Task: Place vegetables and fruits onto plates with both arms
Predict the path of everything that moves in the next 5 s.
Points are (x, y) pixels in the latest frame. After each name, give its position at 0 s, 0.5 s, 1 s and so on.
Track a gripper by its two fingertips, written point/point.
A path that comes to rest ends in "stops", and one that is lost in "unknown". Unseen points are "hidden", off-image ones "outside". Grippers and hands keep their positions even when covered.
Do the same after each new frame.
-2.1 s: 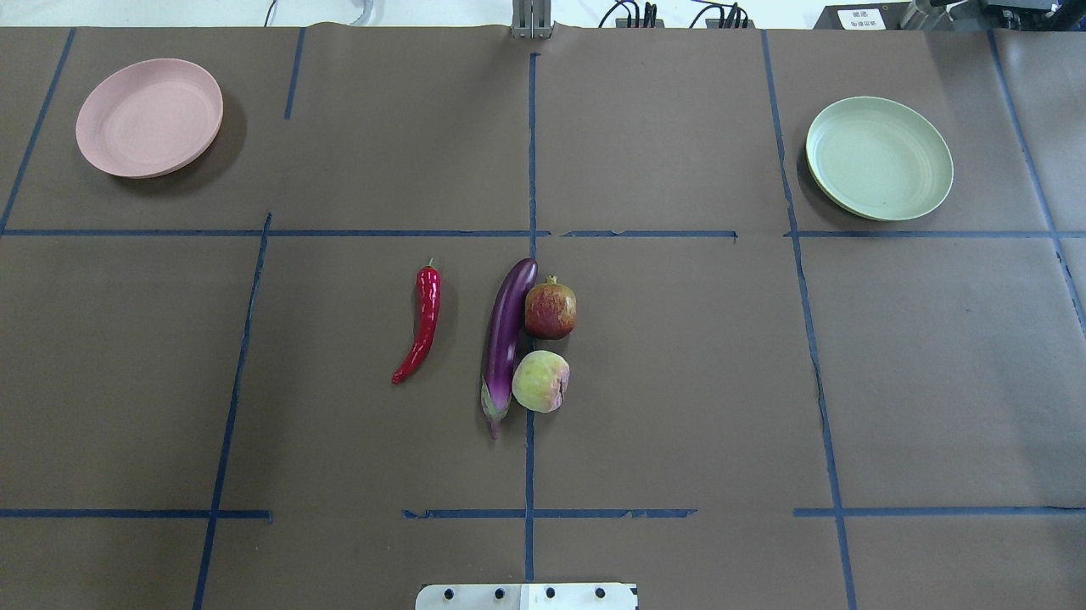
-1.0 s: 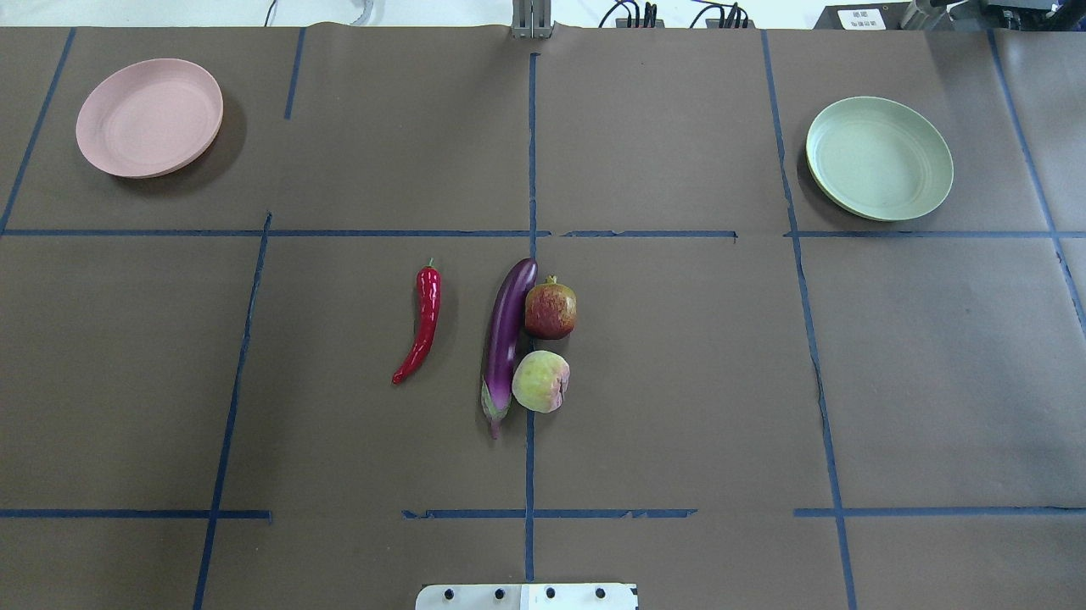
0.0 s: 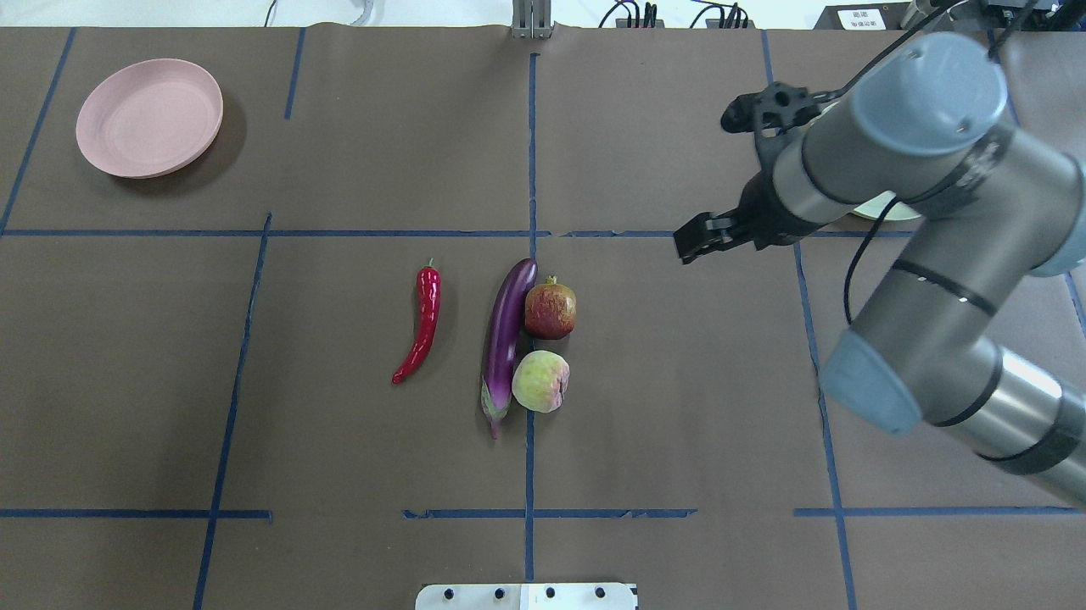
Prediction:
pale green peach: (541, 381) (541, 381) (541, 381) (542, 380) (547, 373) (643, 294) (738, 216) (834, 137) (912, 157) (909, 179) (898, 188)
robot's right gripper: (688, 254)/(754, 241) (528, 308)/(596, 300) (510, 354)/(576, 341) (510, 384)/(573, 366) (519, 381)/(570, 365) (570, 320)/(627, 302) (715, 197)/(765, 169) (809, 141)/(848, 114) (896, 158)/(938, 142) (888, 178)/(930, 166) (882, 174)/(934, 158)

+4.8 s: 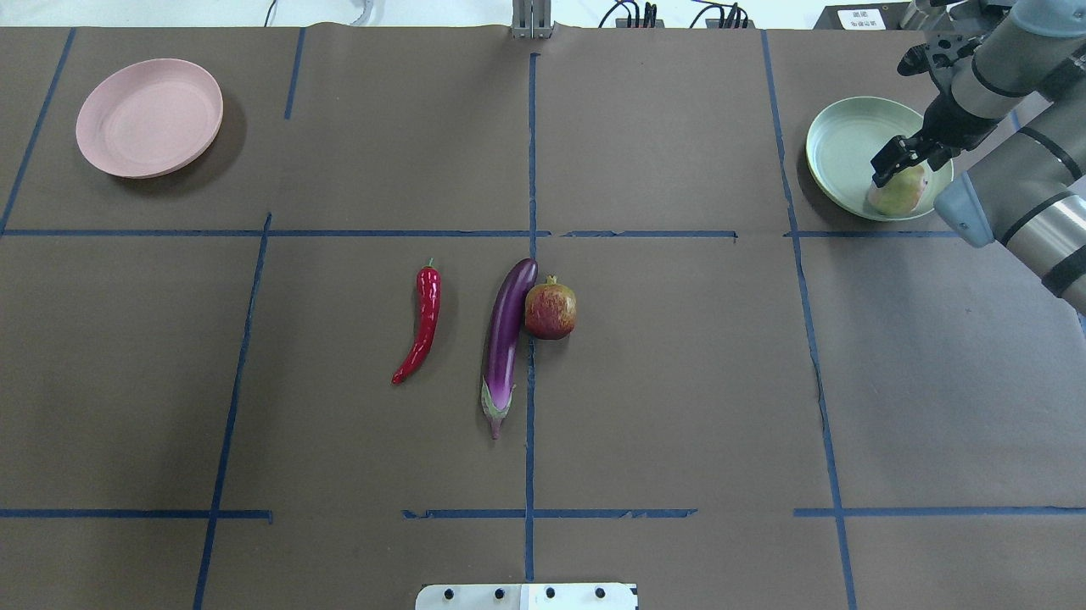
purple eggplant: (504, 344) (504, 344) (504, 344) (504, 344) (504, 344) (504, 344) (504, 344) (504, 339) (371, 231) (229, 115) (149, 106)
robot's left gripper: outside outside outside/(52, 220) (230, 245)/(293, 258) (394, 328)/(461, 336) (450, 357)/(514, 366) (463, 368)/(521, 376) (488, 363)/(513, 365) (392, 245)/(414, 241) (225, 145)/(247, 143) (128, 132)/(149, 133)
robot's right gripper: (876, 182)/(925, 167) (918, 158)/(973, 144) (1033, 195)/outside outside outside outside stops

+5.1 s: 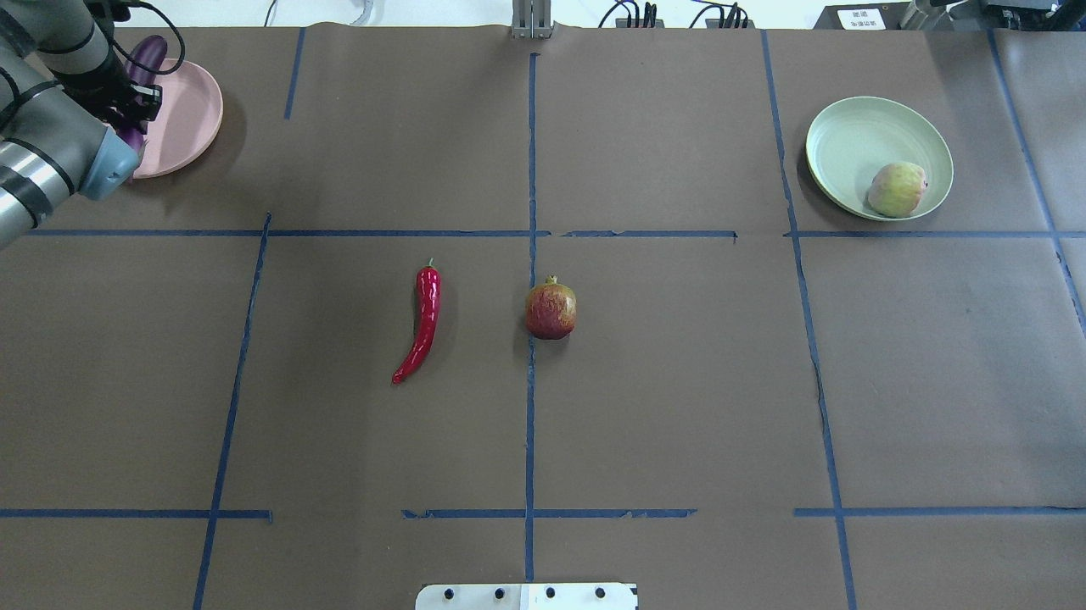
red pomegranate: (550, 308) (550, 308) (550, 308) (550, 308) (550, 308) (550, 308) (550, 308) (550, 308) (550, 303) (609, 233) (708, 156)
robot's left gripper: (122, 132)/(143, 133) (96, 120)/(143, 126) (24, 97)/(86, 105) outside/(49, 124) outside outside stops
robot's right gripper: outside outside (1048, 227)/outside (882, 217)/(940, 203) (712, 258)/(775, 251) (573, 299)/(641, 291) (511, 296)/(576, 289) (521, 311)/(582, 302) (525, 316)/(576, 308) (560, 247)/(610, 239) (706, 137)/(753, 121)

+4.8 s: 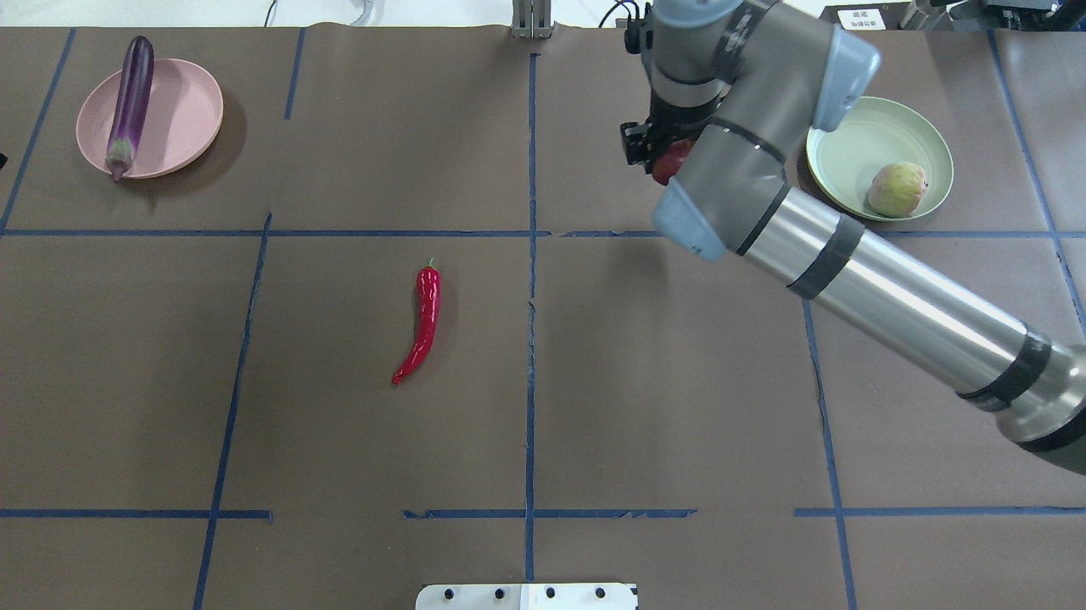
red pomegranate: (677, 159) (755, 150) (833, 141) (855, 141) stops
red chili pepper: (423, 324) (423, 324) (423, 324) (423, 324) (423, 324) (423, 324) (423, 324) (423, 324) (420, 320) (387, 285) (273, 178)
robot's left gripper: outside outside outside outside outside/(47, 195) (146, 226)/(207, 242) (287, 270)/(350, 281) (382, 305)/(444, 311) (410, 307)/(458, 310) (407, 274)/(425, 274) (274, 166)/(293, 163)
robot's right gripper: (646, 171)/(696, 157) (773, 124)/(814, 108) (817, 148)/(854, 132) (836, 142)/(881, 125) (888, 95)/(942, 81) (1018, 148)/(1073, 135) outside outside outside outside outside

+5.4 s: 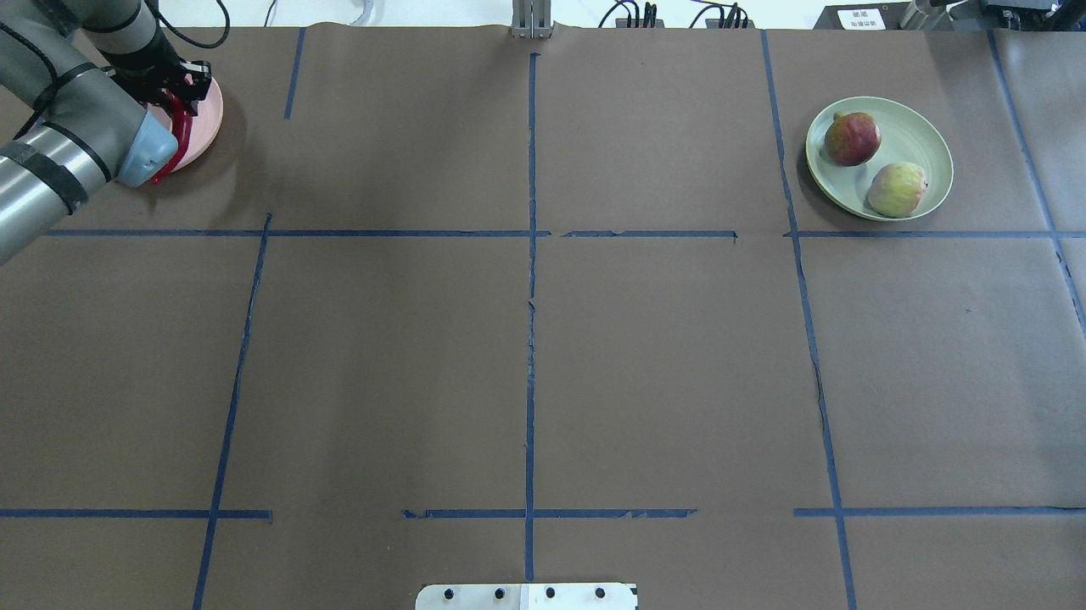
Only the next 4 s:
robot's left gripper: (180, 116)/(198, 115) (153, 103)/(181, 105) (75, 102)/(135, 112) outside/(19, 148) outside outside outside outside outside

